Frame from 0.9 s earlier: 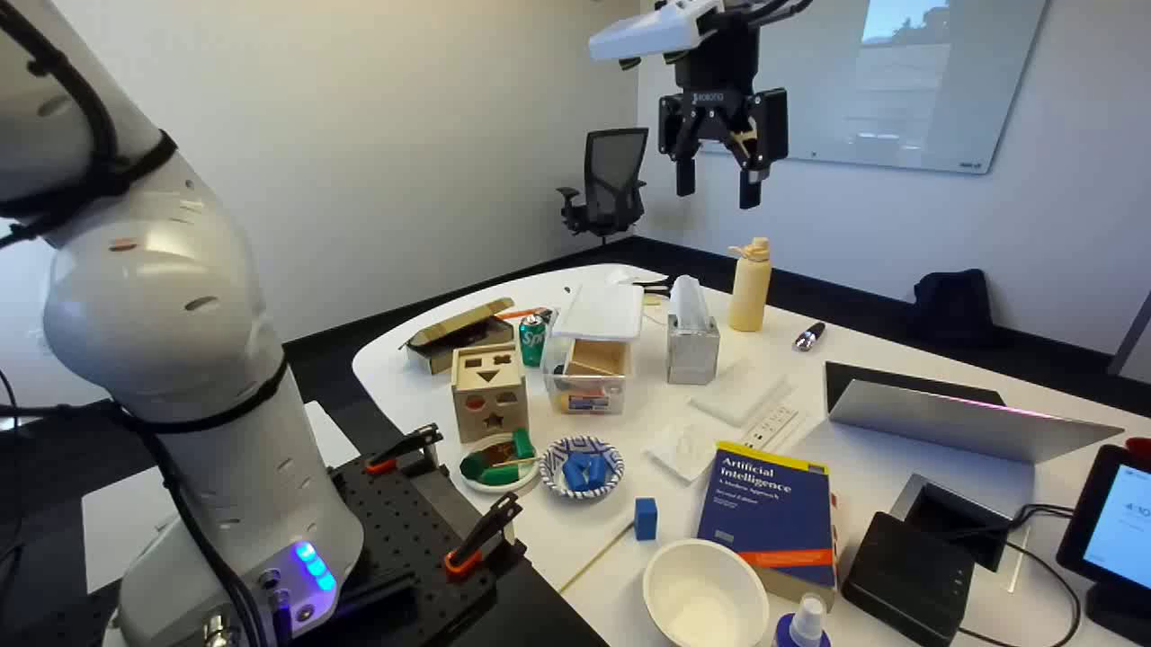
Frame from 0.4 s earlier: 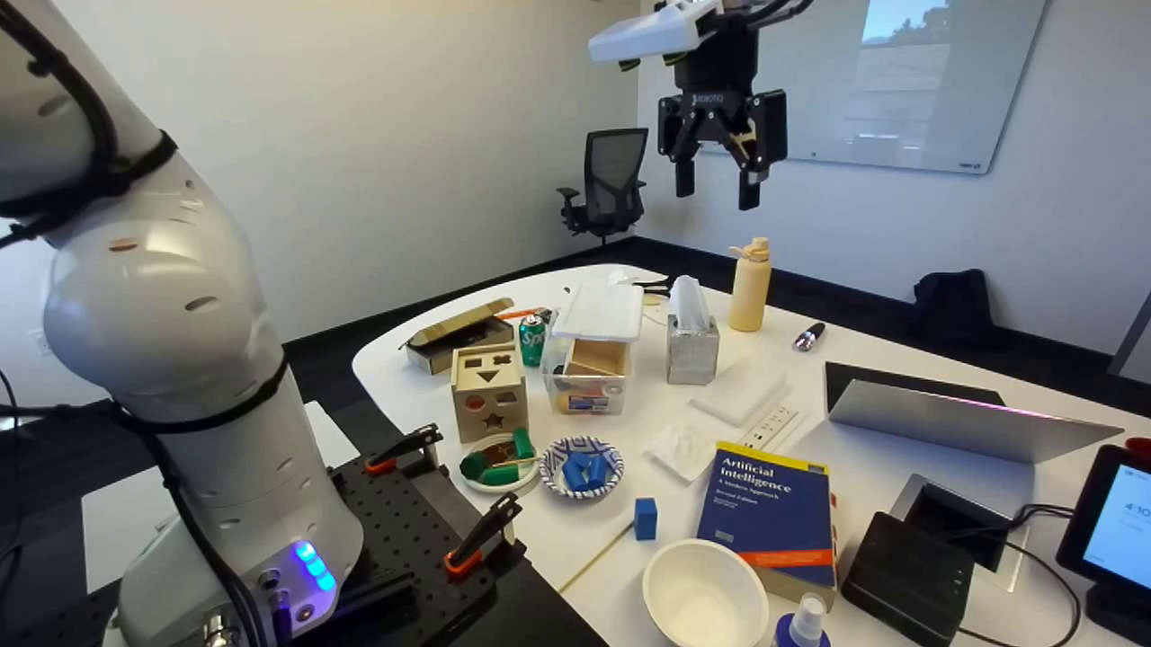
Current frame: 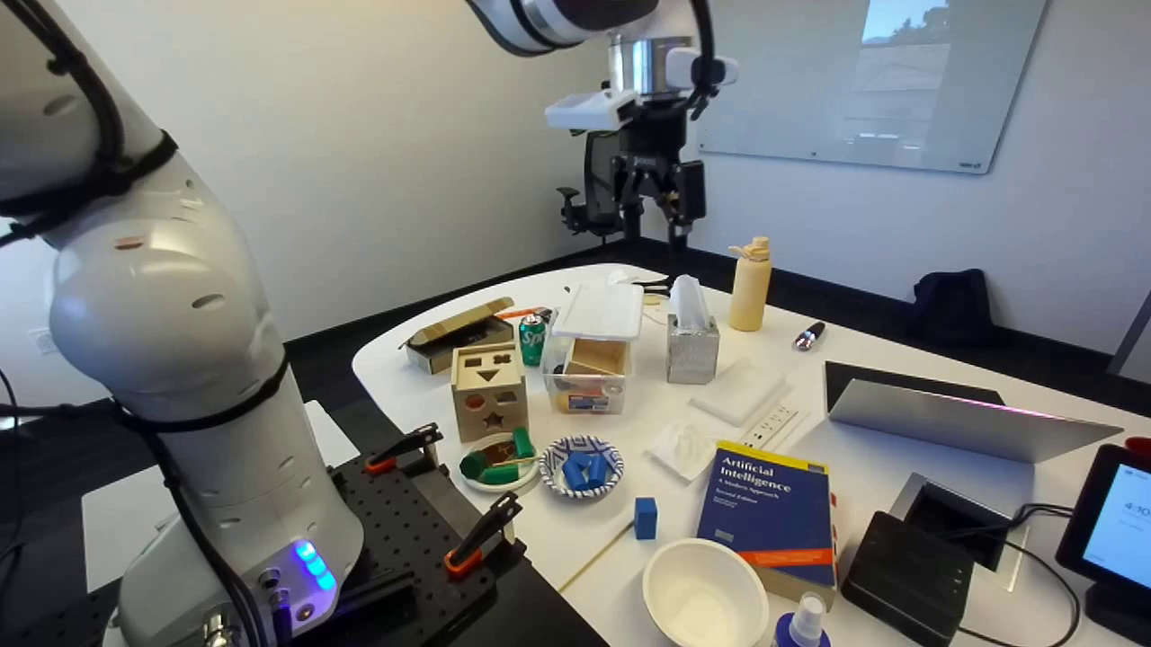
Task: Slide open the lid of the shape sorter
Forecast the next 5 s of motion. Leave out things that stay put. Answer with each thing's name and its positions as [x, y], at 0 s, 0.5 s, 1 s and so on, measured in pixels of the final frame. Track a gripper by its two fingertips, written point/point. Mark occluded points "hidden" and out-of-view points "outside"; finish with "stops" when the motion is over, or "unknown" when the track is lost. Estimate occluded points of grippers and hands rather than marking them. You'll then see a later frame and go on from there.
gripper: [678, 254]/[635, 240] [573, 304]/[547, 289] [505, 344]/[485, 327] [485, 379]/[467, 361] [505, 375]/[486, 359] [517, 373]/[498, 358] [505, 369]/[487, 356] [511, 369]/[495, 357] [515, 372]/[499, 360] [510, 370]/[494, 358] [502, 367]/[484, 356]

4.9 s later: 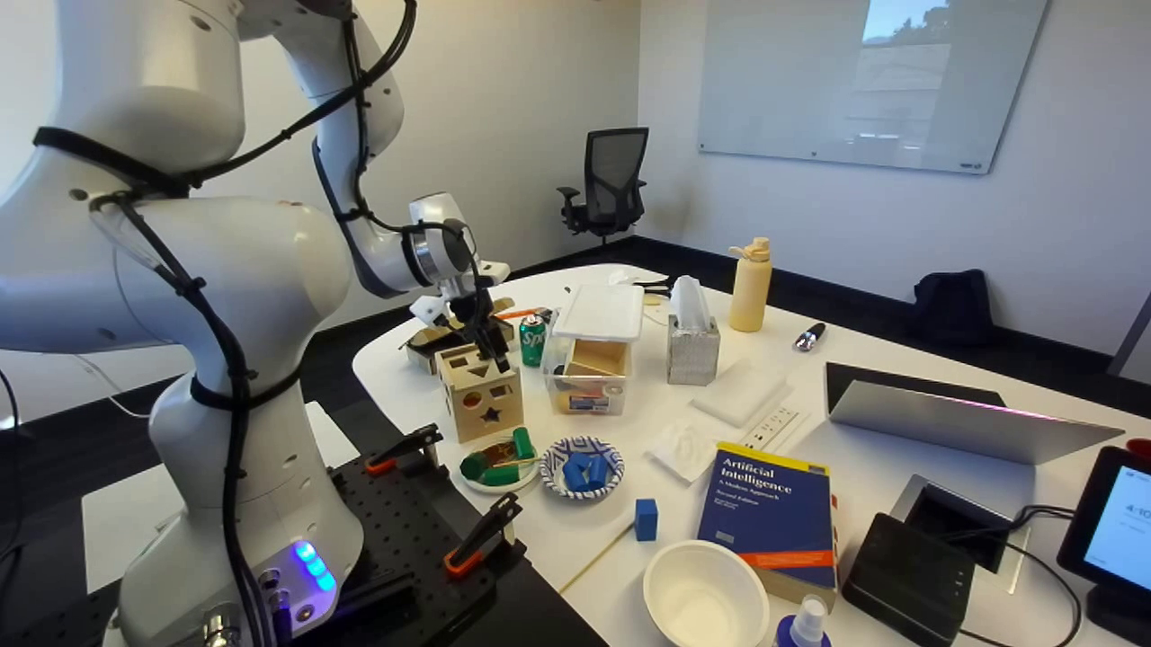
wooden shape sorter lid: [475, 367] [475, 367] [475, 367] [475, 367] [481, 365] [482, 365] [480, 367] [482, 373] [487, 379] [491, 383] [491, 388]
gripper: [505, 368]/[488, 357] [496, 366]/[478, 355] [503, 361]/[486, 350] [506, 364]/[488, 354] [515, 364]/[497, 354] [516, 365]/[499, 354] [505, 372]/[490, 363] [514, 375]/[501, 365] [518, 379]/[505, 369] [521, 384]/[509, 375] [518, 388]/[507, 380]

